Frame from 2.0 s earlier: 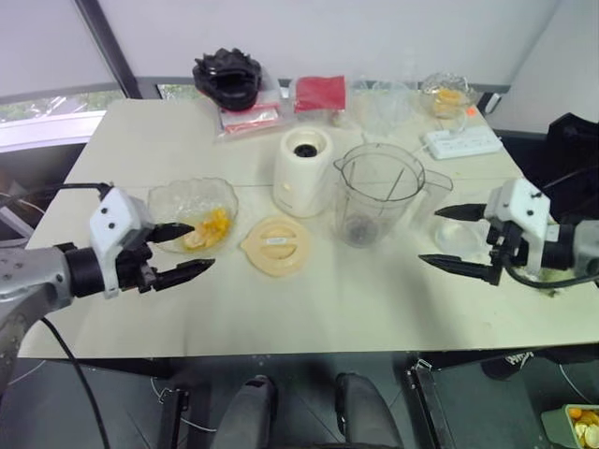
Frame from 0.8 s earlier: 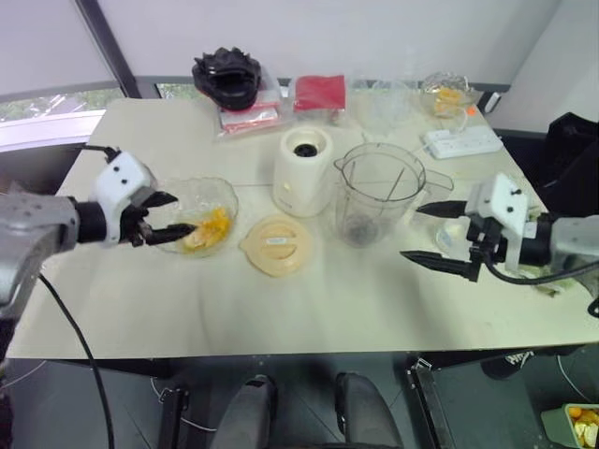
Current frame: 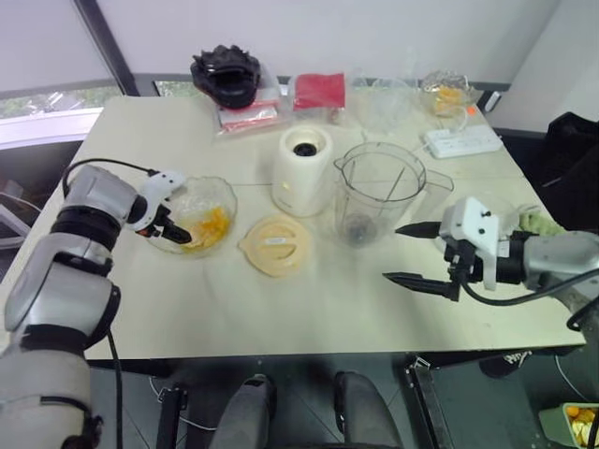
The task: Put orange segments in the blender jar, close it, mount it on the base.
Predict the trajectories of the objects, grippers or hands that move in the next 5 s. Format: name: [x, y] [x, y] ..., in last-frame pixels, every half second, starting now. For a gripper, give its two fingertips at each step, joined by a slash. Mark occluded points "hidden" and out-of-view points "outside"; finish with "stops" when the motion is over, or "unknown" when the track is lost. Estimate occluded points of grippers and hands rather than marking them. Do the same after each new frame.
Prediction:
peeled orange piece: [200, 233] [200, 233] [200, 233] [201, 233] [202, 231] [204, 228] [203, 218] [198, 190] [190, 148] [272, 58] [394, 114]
left gripper: [174, 215]/[192, 240] [184, 218]/[201, 241] [188, 222]/[204, 244] [192, 225]/[207, 245] [200, 227]/[211, 240] [201, 226]/[209, 236] [200, 216]/[207, 223] [201, 186]/[208, 190] [196, 142]/[203, 140] [280, 51]/[288, 49] [406, 109]/[416, 114]
right gripper: [394, 231]/[382, 274] [398, 236]/[385, 280] [400, 237]/[386, 281] [401, 239]/[388, 282] [403, 239]/[390, 283] [404, 238]/[390, 282] [404, 237]/[390, 280] [404, 238]/[389, 280] [404, 240]/[389, 283] [408, 244]/[386, 284] [422, 269]/[387, 302]

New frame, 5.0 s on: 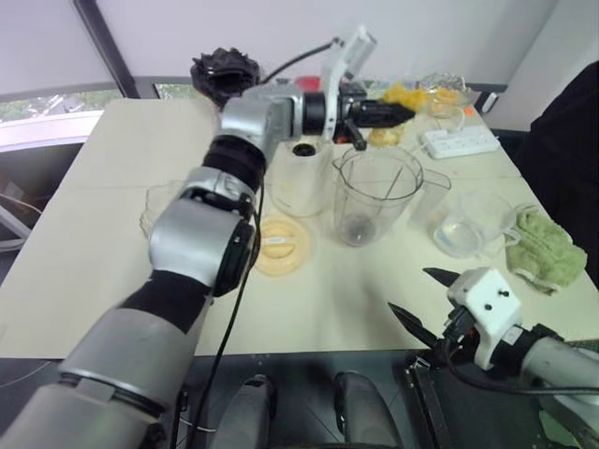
peeled orange piece: [394, 114] [373, 154] [375, 158] [383, 173] [375, 178] [368, 213] [364, 221] stops
left gripper: [406, 109]/[416, 114] [379, 149]/[388, 154] [376, 150]/[405, 183] [385, 165]/[398, 215] [376, 167]/[373, 219] [386, 155]/[380, 200] [376, 138]/[379, 178] [338, 95]/[354, 127] [268, 137]/[289, 161] [267, 192]/[291, 220] [270, 193]/[296, 220]
right gripper: [422, 269]/[387, 302] [431, 271]/[391, 300] [433, 280]/[391, 309] [437, 290]/[390, 313] [438, 291]/[392, 314] [434, 287]/[387, 310] [431, 279]/[386, 303] [447, 248]/[400, 269] [459, 223]/[410, 236] [457, 212]/[407, 216] [464, 208]/[415, 212]

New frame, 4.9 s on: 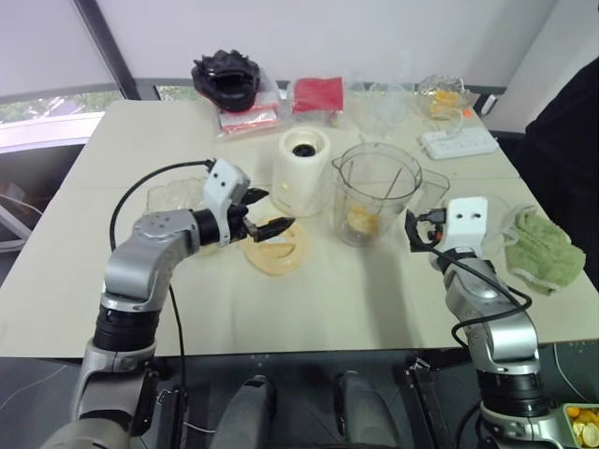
clear plastic measuring cup: [476, 224] [476, 224] [476, 224] [476, 224] [476, 224] [476, 223] [477, 222] [477, 221] [481, 221] [483, 221] [493, 207]
right gripper: [456, 206]/[408, 210] [495, 217]/[442, 222] [517, 228]/[470, 234] [539, 239]/[498, 246] [534, 235]/[495, 243] [524, 227]/[498, 236] [519, 225]/[502, 232] [517, 224]/[505, 229] [517, 225]/[507, 231] [519, 225]/[510, 231] [532, 208]/[523, 215]

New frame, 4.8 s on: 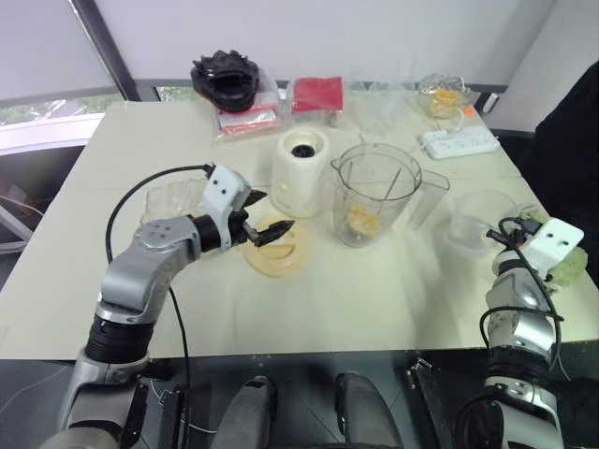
clear plastic measuring cup: [483, 222] [507, 186] [529, 139] [500, 131] [472, 123] [457, 122] [453, 123] [451, 124] [469, 125] [516, 155] [498, 213]
left gripper: [268, 194]/[295, 221] [277, 195]/[304, 222] [285, 195]/[314, 222] [286, 195]/[314, 221] [286, 195]/[315, 220] [288, 194]/[316, 219] [288, 194]/[316, 219] [288, 193]/[316, 218] [286, 193]/[314, 218] [283, 194]/[312, 220] [278, 195]/[307, 221]
right gripper: [519, 224]/[511, 231] [550, 183]/[540, 191] [581, 128]/[571, 137] [554, 106]/[543, 115] [526, 83]/[515, 94] [510, 73]/[499, 85] [501, 72]/[491, 83] [498, 72]/[488, 82] [525, 88]/[512, 98] [570, 152]/[555, 158] [546, 212]/[531, 220]

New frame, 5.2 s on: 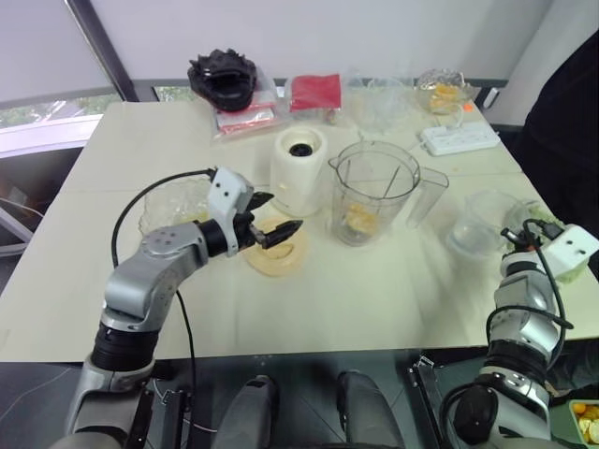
clear plastic measuring cup: [486, 225] [484, 228] [484, 228] [484, 228] [489, 230] [493, 233] [495, 234] [492, 233] [487, 231] [481, 228] [480, 228]
beige blender lid: [277, 246] [277, 246] [277, 246] [277, 246] [281, 246] [282, 247] [283, 247] [282, 240] [288, 201] [278, 188] [273, 181]
left gripper: [275, 195]/[303, 222] [275, 196]/[303, 223] [271, 202]/[292, 230] [268, 207]/[280, 238] [272, 214]/[278, 245] [280, 225]/[285, 252] [285, 235]/[287, 252] [283, 230]/[286, 241] [288, 191]/[291, 204] [279, 176]/[283, 191] [275, 170]/[279, 185]
right gripper: [531, 226]/[517, 234] [542, 239]/[512, 243] [520, 237]/[488, 245] [499, 235]/[463, 247] [482, 231]/[447, 242] [481, 229]/[444, 238] [481, 226]/[443, 235] [466, 224]/[427, 229] [462, 218]/[418, 221] [457, 208]/[414, 210] [441, 198]/[417, 202]

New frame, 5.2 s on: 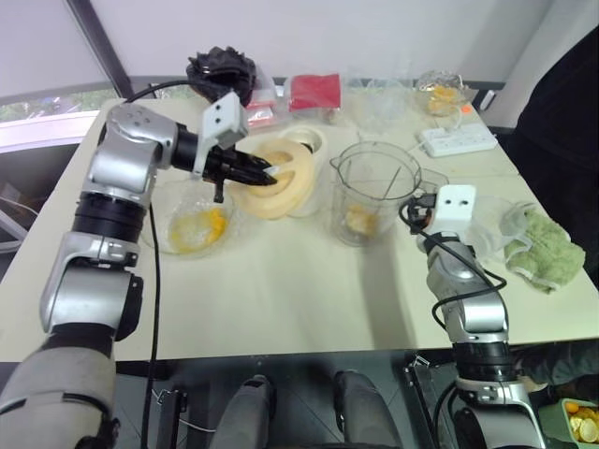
peeled orange piece: [360, 220] [358, 224] [329, 250] [328, 251] [332, 253] [336, 254] [341, 255] [344, 256] [344, 254] [342, 252] [341, 251]
clear blender jar: [375, 193] [373, 196] [338, 223] [334, 227] [338, 229] [342, 231] [347, 232] [353, 231] [352, 229] [349, 227] [346, 225]
clear plastic measuring cup: [479, 227] [475, 227] [475, 227] [475, 227] [482, 228] [485, 231] [488, 234] [490, 235] [488, 234] stops
beige blender lid: [271, 179] [270, 141] [304, 132] [327, 152] [343, 203] [342, 209] [344, 213] [353, 208] [352, 207] [346, 206] [343, 206]
left gripper: [273, 167]/[278, 182] [270, 127]/[276, 145] [301, 117]/[306, 137] [328, 136]/[332, 156] [345, 185]/[343, 205] [347, 196]/[343, 213] [349, 203]/[345, 218] [354, 195]/[356, 210] [352, 193]/[356, 209] [353, 176]/[360, 201] [364, 128]/[385, 166]
right gripper: [435, 195]/[418, 198] [428, 195]/[418, 198] [396, 212]/[386, 216] [394, 218]/[384, 222] [398, 222]/[387, 225] [402, 224]/[391, 228] [406, 226]/[395, 230] [411, 224]/[401, 227] [410, 220]/[400, 224] [407, 219]/[396, 222] [404, 218]/[394, 222]

